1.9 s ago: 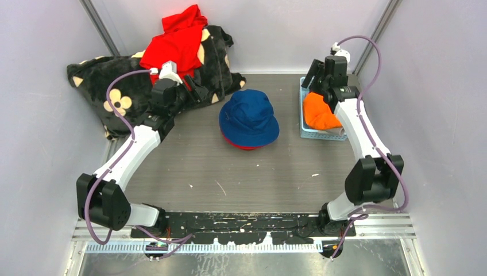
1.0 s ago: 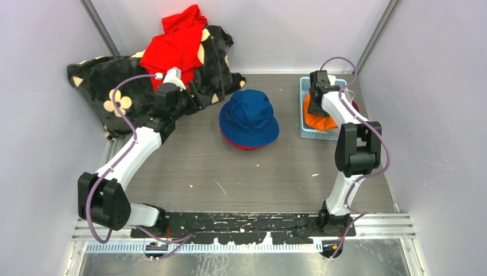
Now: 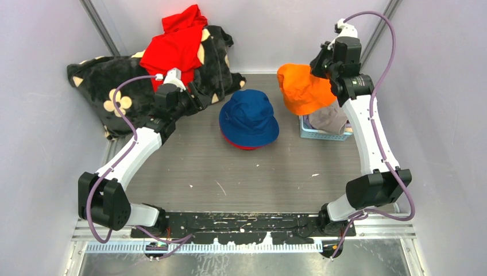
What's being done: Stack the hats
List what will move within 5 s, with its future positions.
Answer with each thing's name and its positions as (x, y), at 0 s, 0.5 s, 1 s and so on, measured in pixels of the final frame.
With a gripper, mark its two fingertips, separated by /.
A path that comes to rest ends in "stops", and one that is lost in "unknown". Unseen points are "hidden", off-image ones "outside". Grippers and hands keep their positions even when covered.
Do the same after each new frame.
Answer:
orange bucket hat: (305, 88) (295, 67) (267, 64) (240, 82) (239, 94) (251, 100) (252, 109) (250, 111) stops
robot's left gripper: (199, 102)/(209, 98) (198, 102)/(209, 97) (193, 98)/(204, 94) (184, 99)/(196, 94) (179, 101)/(192, 96) (182, 102)/(194, 97) (186, 103)/(198, 99) (197, 103)/(208, 99) (205, 104)/(214, 100) (216, 104)/(219, 100) (220, 98)/(221, 95)
robot's right gripper: (312, 63)/(313, 63) (298, 36)/(299, 36) (269, 31)/(270, 31) (237, 53)/(237, 53) (230, 69)/(231, 69) (260, 71)/(260, 72) (265, 89)/(265, 89) (263, 93)/(264, 93) (274, 79)/(283, 84) (283, 84)/(291, 89) (284, 84)/(292, 89)

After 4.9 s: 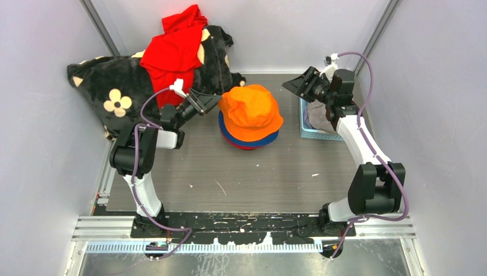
robot's left gripper: (220, 99)/(221, 96) (223, 100)/(223, 97) (222, 98)/(222, 98) (221, 108)/(221, 107) (221, 106)/(221, 106) (221, 105)/(221, 105) (221, 105)/(221, 105) (222, 105)/(222, 105) (221, 109)/(221, 108) (221, 105)/(221, 105) (235, 94)/(235, 94)
robot's right gripper: (284, 84)/(292, 89) (284, 85)/(292, 89) (284, 88)/(292, 92) (282, 101)/(290, 106) (278, 112)/(283, 117) (276, 111)/(279, 117) (277, 117)/(277, 118) (278, 121)/(278, 121) (277, 122)/(278, 122) (277, 123)/(277, 123) (272, 130)/(272, 130)

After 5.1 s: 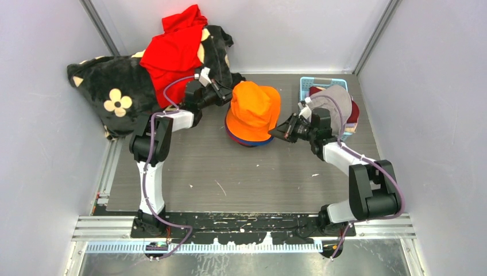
robot's left gripper: (239, 93)/(239, 93) (229, 97)/(233, 94) (215, 96)/(220, 92) (215, 113)/(221, 109) (218, 114)/(224, 110) (221, 116)/(226, 112) (226, 117)/(231, 114) (229, 118)/(234, 114) (230, 118)/(235, 114) (214, 117)/(221, 114) (203, 102)/(211, 98)
robot's right gripper: (269, 132)/(269, 133) (276, 128)/(283, 132) (284, 104)/(291, 110) (280, 87)/(284, 92) (277, 88)/(280, 94) (273, 92)/(274, 93) (274, 104)/(274, 104) (275, 108)/(275, 108) (274, 110)/(275, 111) (278, 105)/(283, 110) (309, 82)/(322, 88)

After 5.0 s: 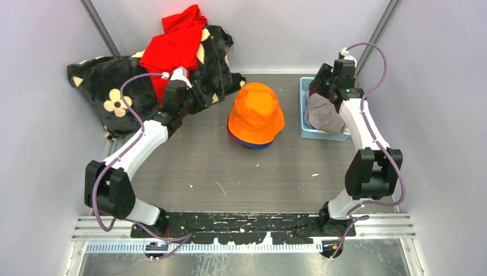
grey bucket hat: (329, 111) (329, 111) (328, 110) (330, 97) (307, 76) (285, 54) (276, 56) (280, 64) (299, 82) (309, 102) (307, 111)
robot's left gripper: (203, 102)/(211, 99) (205, 108)/(213, 105) (205, 109)/(213, 106) (206, 109)/(214, 106) (207, 109)/(214, 105) (209, 104)/(217, 101) (222, 85)/(228, 82) (223, 88)/(229, 86) (222, 90)/(228, 87) (222, 94)/(228, 91) (223, 96)/(229, 94)
robot's right gripper: (310, 85)/(322, 91) (316, 105)/(328, 110) (319, 110)/(321, 110) (329, 86)/(329, 86) (320, 64)/(320, 65) (291, 50)/(291, 50) (288, 48)/(288, 49) (278, 59)/(278, 60) (303, 66)/(303, 66) (318, 96)/(322, 99) (320, 95)/(332, 104)

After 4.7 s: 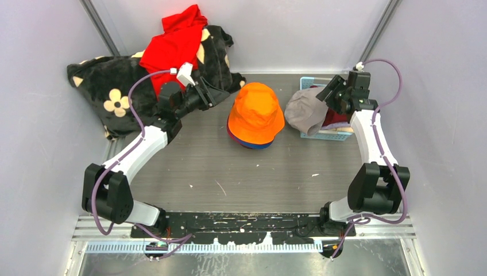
grey bucket hat: (307, 111) (307, 111) (307, 111) (307, 111) (308, 102) (306, 80) (289, 54) (249, 46) (216, 60) (221, 82) (241, 89)
robot's left gripper: (222, 95)/(228, 93) (223, 97)/(229, 94) (223, 100)/(229, 97) (223, 100)/(229, 97) (223, 100)/(229, 97) (215, 96)/(221, 94) (206, 96)/(213, 94) (196, 96)/(203, 93) (190, 98)/(197, 95) stops
robot's right gripper: (318, 96)/(329, 105) (322, 100)/(333, 109) (313, 123)/(323, 132) (313, 119)/(320, 126) (323, 97)/(324, 97) (322, 53)/(322, 53) (304, 25)/(304, 25) (262, 17)/(262, 17) (225, 30)/(225, 30) (227, 63)/(227, 63) (260, 68)/(260, 68)

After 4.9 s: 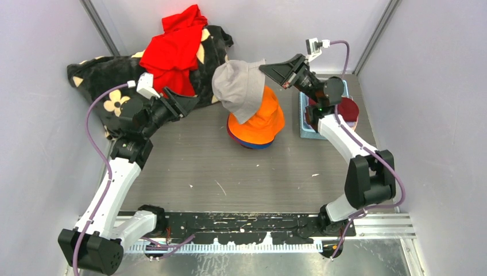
grey bucket hat: (240, 88) (252, 95) (259, 99) (259, 105) (258, 107) (258, 107) (258, 107) (257, 111) (253, 116) (251, 114) (246, 114)
robot's left gripper: (190, 100)/(197, 98) (192, 100)/(199, 98) (196, 102)/(203, 98) (204, 100)/(210, 97) (218, 108)/(222, 104) (228, 106)/(230, 102) (235, 102)/(235, 99) (233, 107)/(233, 107) (226, 113)/(226, 113) (224, 108)/(224, 108) (220, 105)/(220, 105)
robot's right gripper: (259, 66)/(259, 66) (278, 84)/(278, 84) (286, 95)/(286, 95) (288, 109)/(288, 110) (284, 114)/(284, 115) (283, 114)/(283, 114) (282, 114)/(283, 114) (283, 115)/(283, 115) (281, 116)/(281, 116) (279, 114)/(279, 115) (285, 108)/(290, 113)

